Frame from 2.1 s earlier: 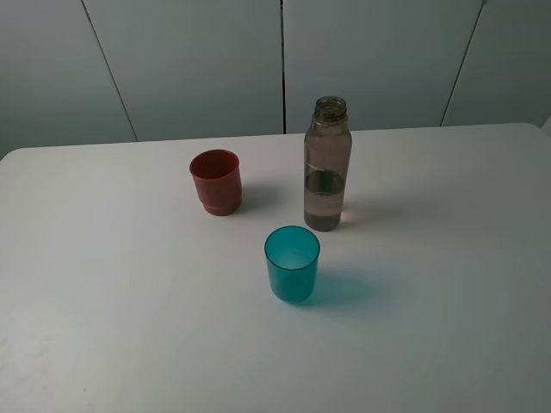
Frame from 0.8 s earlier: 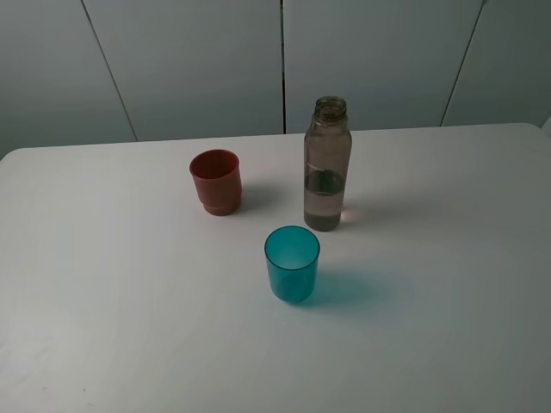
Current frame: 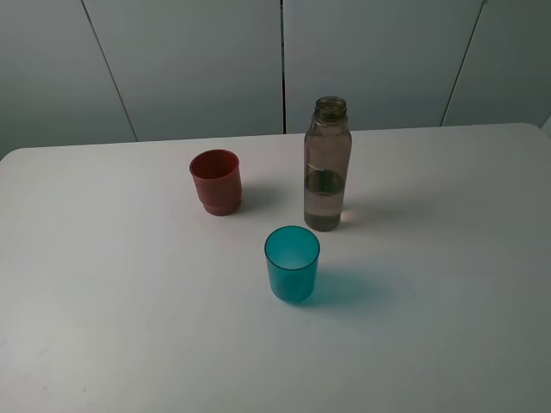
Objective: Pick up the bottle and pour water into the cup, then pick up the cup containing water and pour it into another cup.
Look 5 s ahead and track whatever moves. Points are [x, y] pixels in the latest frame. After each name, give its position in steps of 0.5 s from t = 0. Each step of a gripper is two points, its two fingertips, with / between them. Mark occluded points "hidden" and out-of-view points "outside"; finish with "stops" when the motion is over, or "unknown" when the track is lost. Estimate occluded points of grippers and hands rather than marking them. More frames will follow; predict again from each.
black robot gripper: outside outside outside outside outside [408, 104]/[488, 72] [361, 124]/[434, 96] [340, 138]/[401, 114] [324, 161]/[377, 137] [309, 171]/[358, 148] [302, 171]/[349, 149]

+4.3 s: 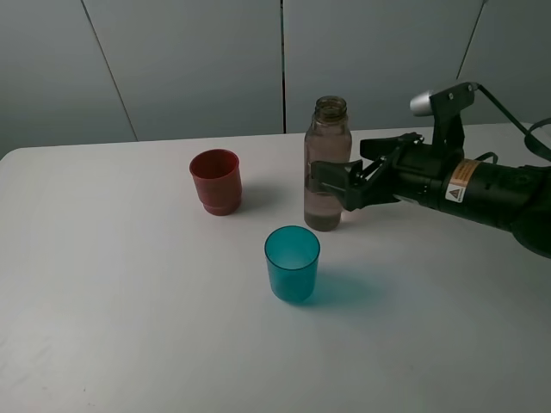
smoky transparent bottle: [326, 165] [326, 165] [326, 165] [325, 165] [319, 166] [317, 165] [330, 145] [375, 143] [391, 162] [388, 183] [389, 199]
black robot gripper: [312, 170]/[362, 148] [305, 171]/[353, 149] [298, 172]/[343, 149] [290, 172]/[332, 151] [285, 174]/[320, 156] [285, 174]/[316, 156] [297, 161]/[330, 135] [338, 164]/[375, 129] [357, 187]/[388, 139] [357, 210]/[377, 155] [365, 228]/[376, 172]

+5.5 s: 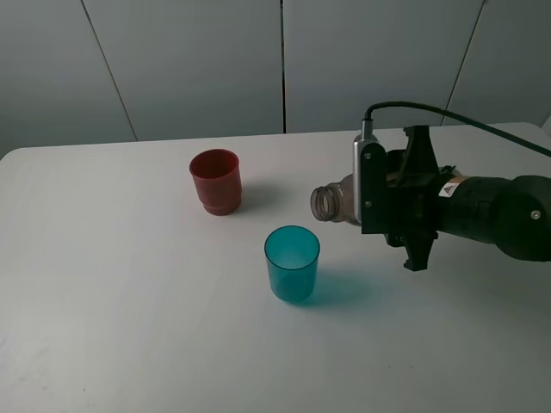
smoky transparent bottle: [392, 194] [387, 186] [389, 181] [386, 177] [384, 173] [380, 165] [379, 161] [378, 158] [377, 153] [376, 148] [374, 144]
black robot gripper: [370, 224]/[377, 169] [375, 217]/[372, 163] [377, 211]/[369, 158] [376, 207]/[364, 154] [375, 203]/[358, 150] [373, 193]/[354, 140] [373, 188]/[352, 136] [372, 186]/[350, 134] [373, 181]/[349, 129] [372, 176]/[347, 125] [371, 171]/[344, 121]

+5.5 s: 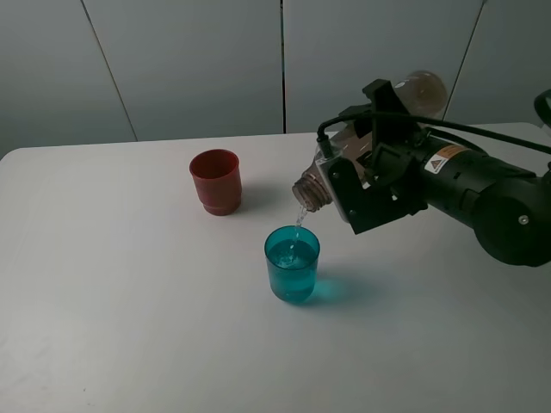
smoky transparent bottle: [373, 139] [370, 139] [369, 144] [360, 155] [354, 136] [382, 96] [382, 118] [367, 131] [354, 147] [348, 149] [356, 147]
black robot gripper: [370, 167]/[341, 117] [369, 167]/[338, 117] [367, 172]/[337, 121] [357, 182]/[345, 127] [336, 163]/[355, 114] [345, 111]/[384, 90] [346, 123]/[385, 114] [335, 137]/[372, 125] [324, 157]/[356, 137] [319, 159]/[351, 138] [309, 156]/[357, 126]

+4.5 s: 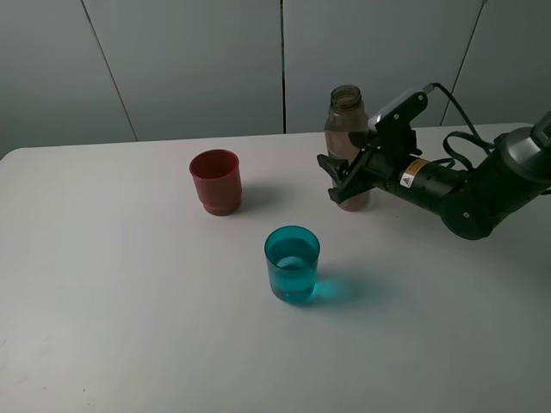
smoky transparent bottle: [348, 149] [356, 147] stops
black robot gripper: [319, 159]/[350, 138] [309, 154]/[358, 124] [315, 113]/[368, 80] [319, 68]/[378, 37] [365, 29]/[429, 5] [435, 60]/[508, 27] [473, 83]/[549, 43] outside outside outside outside

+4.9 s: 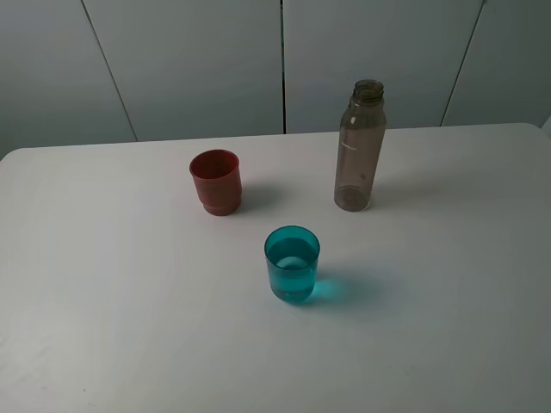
black robot gripper: outside outside outside outside outside [346, 175]/[418, 117] [308, 286]/[371, 231] [300, 302]/[360, 254] [298, 295]/[357, 249] [292, 296]/[349, 246] [279, 292]/[336, 247]

